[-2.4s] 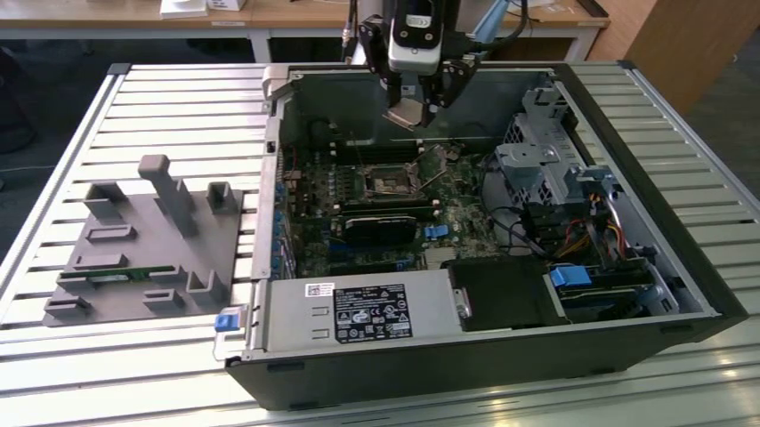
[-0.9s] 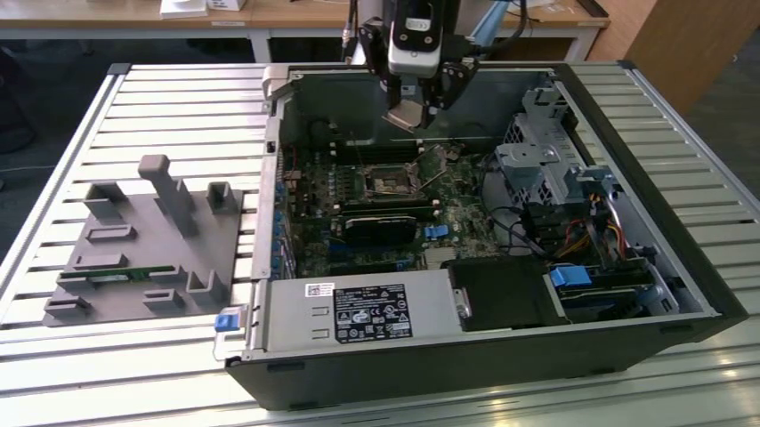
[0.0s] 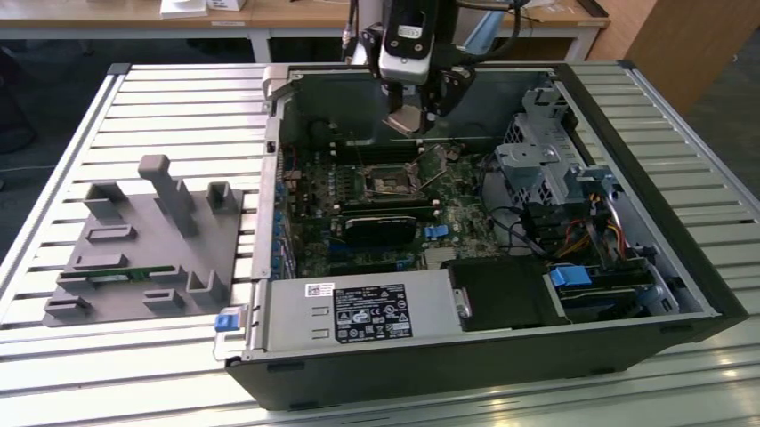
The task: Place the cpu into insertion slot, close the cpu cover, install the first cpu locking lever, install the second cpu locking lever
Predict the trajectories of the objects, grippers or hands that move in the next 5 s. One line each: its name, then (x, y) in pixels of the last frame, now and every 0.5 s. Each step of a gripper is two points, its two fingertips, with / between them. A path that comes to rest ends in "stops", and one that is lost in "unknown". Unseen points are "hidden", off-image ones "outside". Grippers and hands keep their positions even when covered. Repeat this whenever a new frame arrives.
silver cpu chip: (405, 120) (405, 122) (404, 124) (404, 126) (404, 126) (404, 127) (404, 128) (404, 130) (404, 133) (404, 135) (404, 139)
gripper: (423, 138)/(396, 122) (422, 142)/(397, 124) (422, 144)/(399, 125) (421, 145)/(399, 126) (421, 146)/(400, 127) (421, 147)/(400, 127) (421, 148)/(401, 128) (420, 149)/(401, 129) (420, 151)/(401, 130) (419, 155)/(401, 135) (418, 160)/(403, 139)

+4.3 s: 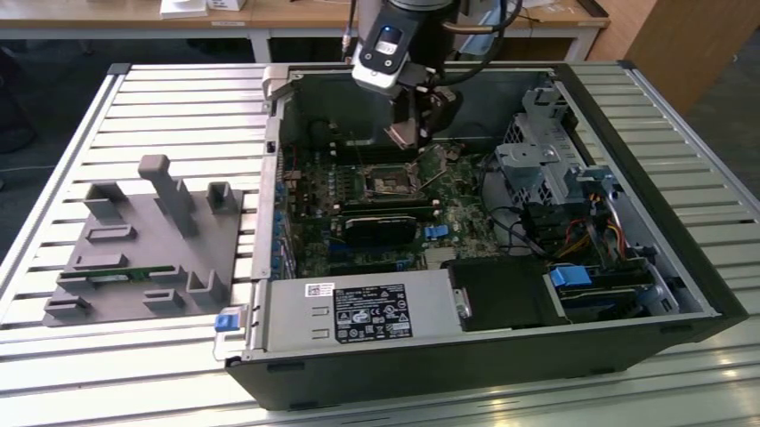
silver cpu chip: (404, 134) (404, 137) (404, 141) (404, 144) (404, 146) (404, 147) (404, 149) (404, 150) stops
gripper: (420, 153)/(401, 133) (418, 158)/(402, 137) (417, 163)/(404, 141) (416, 167)/(405, 144) (414, 170)/(407, 147) (413, 171)/(407, 148) (413, 172)/(407, 149) (413, 174)/(407, 151) stops

